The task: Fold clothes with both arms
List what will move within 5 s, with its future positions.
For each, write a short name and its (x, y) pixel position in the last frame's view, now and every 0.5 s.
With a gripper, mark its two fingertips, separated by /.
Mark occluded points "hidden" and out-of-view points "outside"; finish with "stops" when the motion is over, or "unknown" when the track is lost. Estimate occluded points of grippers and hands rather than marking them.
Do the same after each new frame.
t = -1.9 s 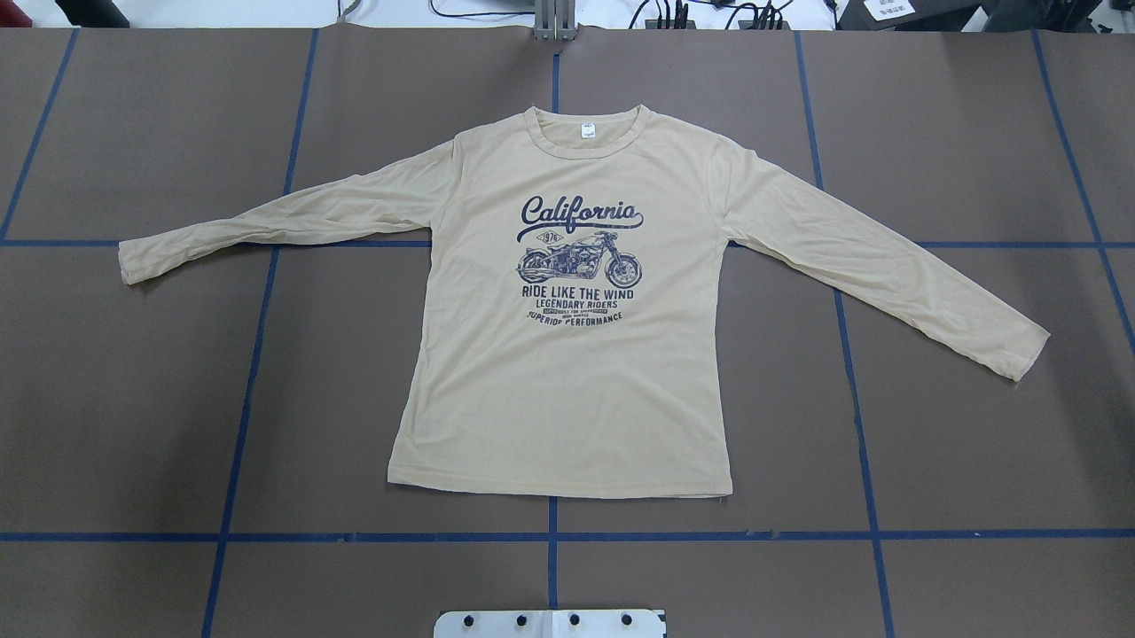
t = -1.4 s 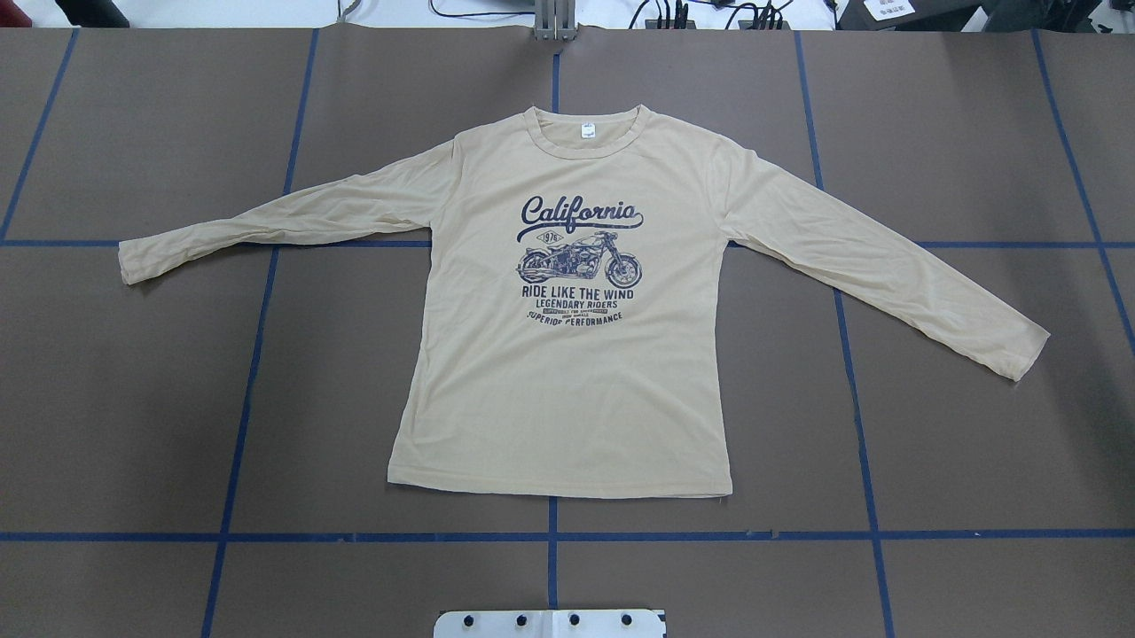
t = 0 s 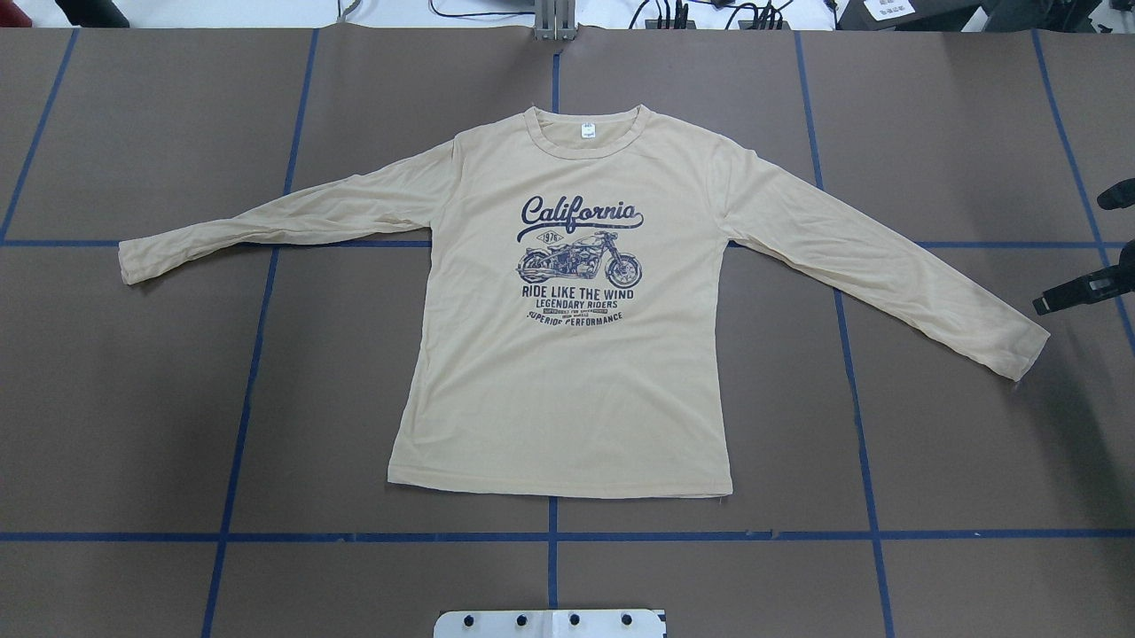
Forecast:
cream long-sleeve shirt: (584, 298) (584, 298) (584, 298) (584, 298) (584, 298) (584, 298) (584, 298) (580, 297) (564, 295) (548, 294) (540, 297)
robot's right gripper: (1036, 311)/(1091, 295) (1012, 336)/(1064, 319) (1004, 348)/(1055, 330) (1009, 353)/(1059, 337) (1009, 352)/(1048, 339) (1013, 342)/(1022, 339) (1022, 327)/(1025, 326) (1003, 302)/(1004, 302) (884, 210)/(885, 210) (740, 132)/(741, 132) (560, 128)/(562, 129)

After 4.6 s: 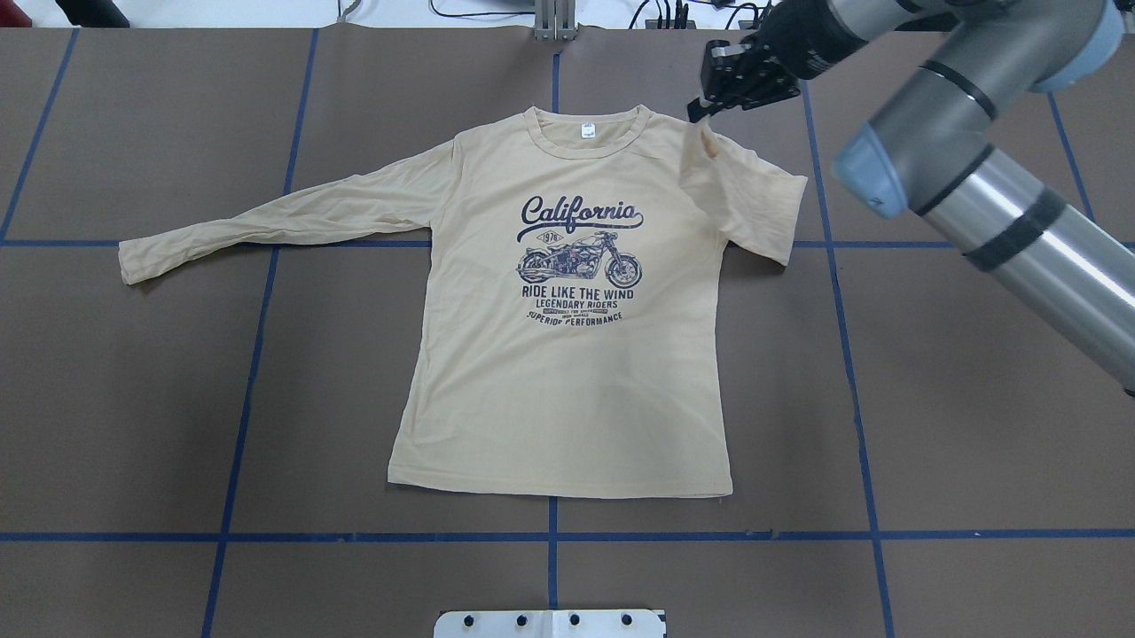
robot's left gripper: outside outside outside outside outside outside/(6, 177) (49, 229)/(113, 224) (95, 243)/(154, 236) (107, 249)/(163, 242) (110, 254)/(165, 248) (121, 262)/(173, 258)
robot's right gripper: (691, 117)/(692, 118) (541, 149)/(542, 149) (519, 190)/(520, 190) (460, 183)/(491, 183) (442, 170)/(509, 177) (506, 170)/(574, 176) (586, 177)/(653, 182) (614, 182)/(681, 188) (620, 179)/(687, 185) stops

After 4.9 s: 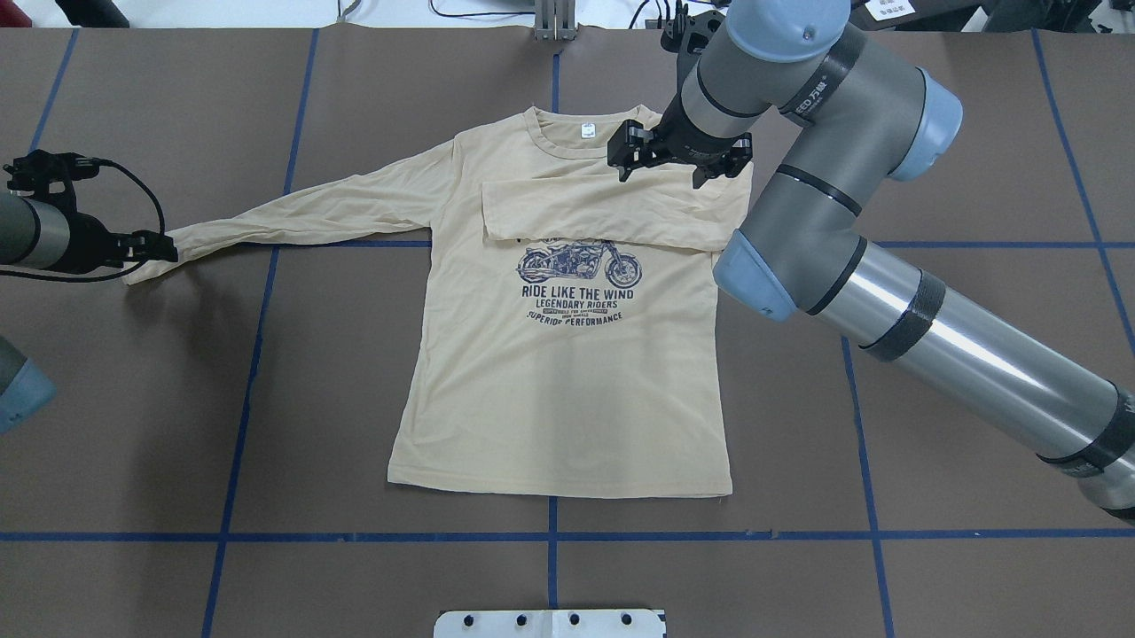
cream long-sleeve shirt: (537, 298) (537, 298) (539, 298) (543, 296) (553, 295) (568, 300) stops
robot's left gripper: (119, 262)/(173, 257) (143, 262)/(162, 260) (158, 252)/(160, 252) (175, 201)/(177, 201) (285, 116)/(286, 116) (509, 94)/(510, 93) (641, 151)/(643, 150) (652, 190)/(655, 188) (658, 212)/(705, 189) (590, 240)/(645, 216) (490, 281)/(550, 255)
robot's right gripper: (624, 176)/(691, 182) (626, 173)/(693, 179) (667, 175)/(734, 180) (781, 213)/(853, 209) (882, 265)/(954, 250) (918, 282)/(991, 266) (923, 282)/(996, 266) (920, 279)/(993, 264) (910, 278)/(982, 263) (857, 263)/(931, 260) (743, 320)/(814, 329)

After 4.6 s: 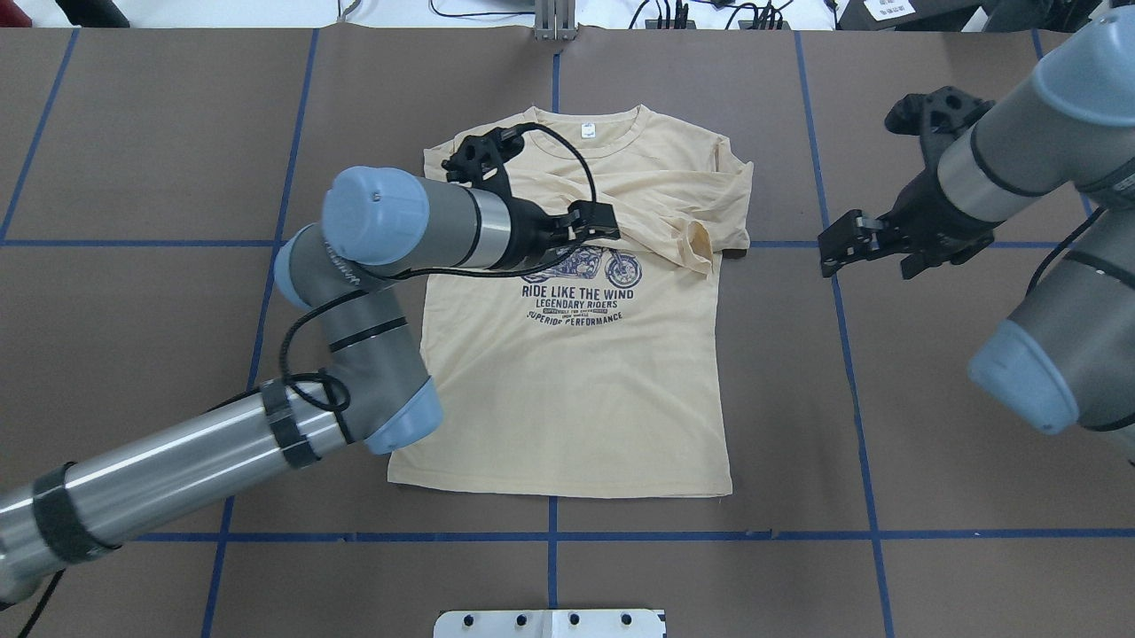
robot's left gripper: (564, 252)/(620, 228) (474, 286)/(537, 260) (452, 290)/(518, 265) (451, 291)/(517, 266) (451, 290)/(518, 265) (451, 290)/(517, 266) (451, 290)/(518, 265) (439, 294)/(506, 269) (395, 359)/(461, 339) (378, 449)/(443, 432) (368, 468)/(430, 453)
robot's right gripper: (830, 269)/(904, 270) (722, 349)/(792, 358) (688, 437)/(756, 441) (687, 465)/(750, 468) (693, 472)/(740, 474) (700, 476)/(737, 478) (707, 480)/(731, 480) (710, 482)/(711, 482) (697, 474)/(699, 474) (697, 459)/(699, 459) (699, 449)/(701, 449)

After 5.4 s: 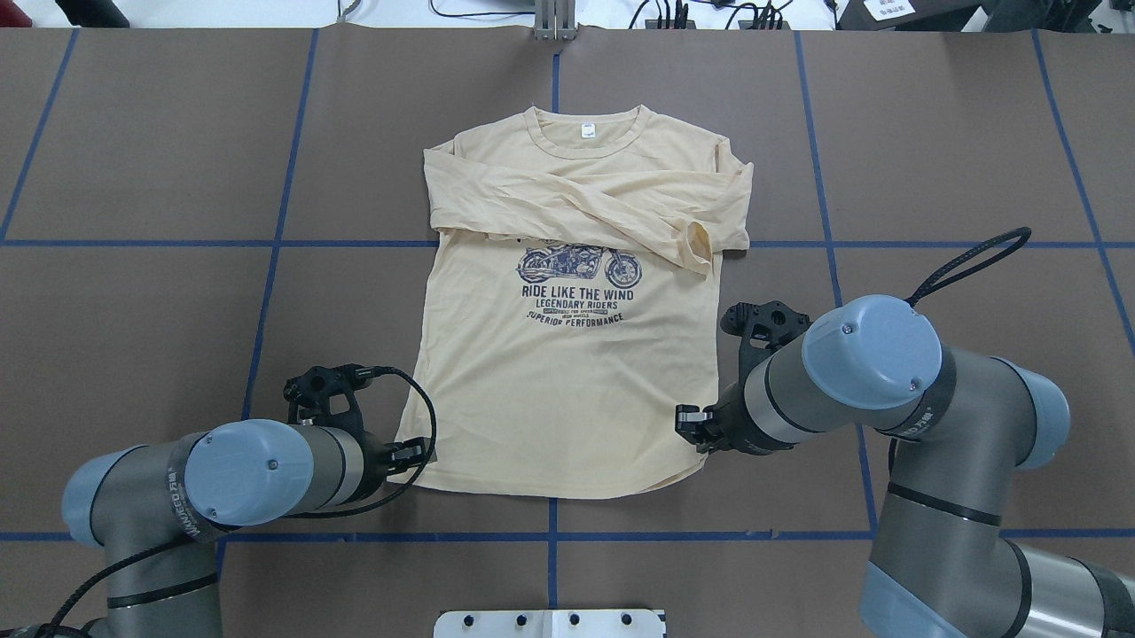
cream long-sleeve shirt: (571, 305) (571, 305) (571, 305) (571, 305) (571, 305) (571, 305) (572, 305) (574, 305) (575, 347) (576, 392) (575, 369)
robot's left gripper: (371, 468)/(425, 455) (384, 467)/(424, 457) (385, 467)/(424, 457) (386, 467)/(421, 458) (386, 469)/(420, 461) (389, 469)/(419, 462) (408, 467)/(408, 467) (408, 464)/(409, 464) (404, 525)/(404, 525) (409, 606)/(409, 606) (388, 509)/(388, 509)
robot's right gripper: (701, 444)/(703, 444) (703, 441)/(704, 441) (703, 440)/(705, 440) (704, 439)/(705, 439) (706, 437)/(707, 437) (707, 436)/(708, 436) (710, 435)/(711, 435) (710, 440)/(712, 440) (735, 492)/(737, 492) (767, 565)/(769, 565) (756, 425)/(758, 425)

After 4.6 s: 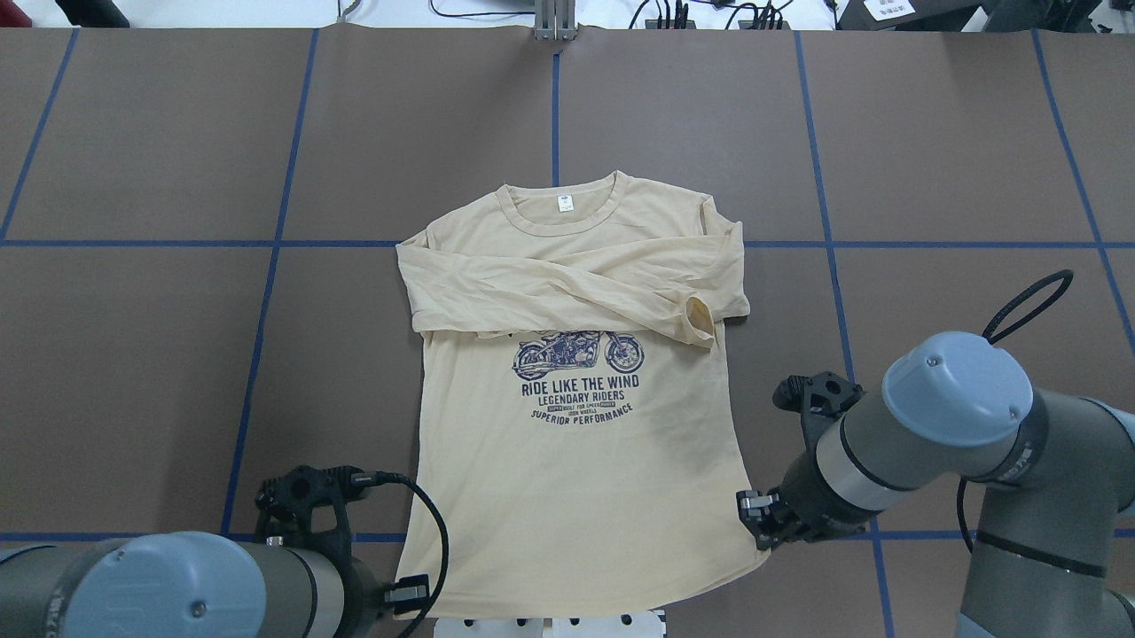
cream long-sleeve shirt: (576, 402) (575, 357) (574, 313) (573, 279) stops
robot's left gripper: (400, 600)/(400, 600) (387, 460)/(388, 460) (368, 269)/(368, 269) (397, 211)/(397, 211) (402, 212)/(402, 212) (404, 210)/(404, 210) (404, 209)/(404, 209) (409, 207)/(410, 207) (392, 207)/(421, 202) (357, 212)/(421, 201) (357, 210)/(423, 198)
robot's right gripper: (762, 544)/(763, 544) (763, 375)/(764, 375) (764, 224)/(765, 224) (733, 181)/(734, 181) (724, 179)/(725, 180) (721, 178)/(722, 178) (725, 177)/(726, 177) (706, 182)/(707, 182) (699, 183)/(727, 190) (697, 202)/(755, 219) (679, 277)/(737, 299)

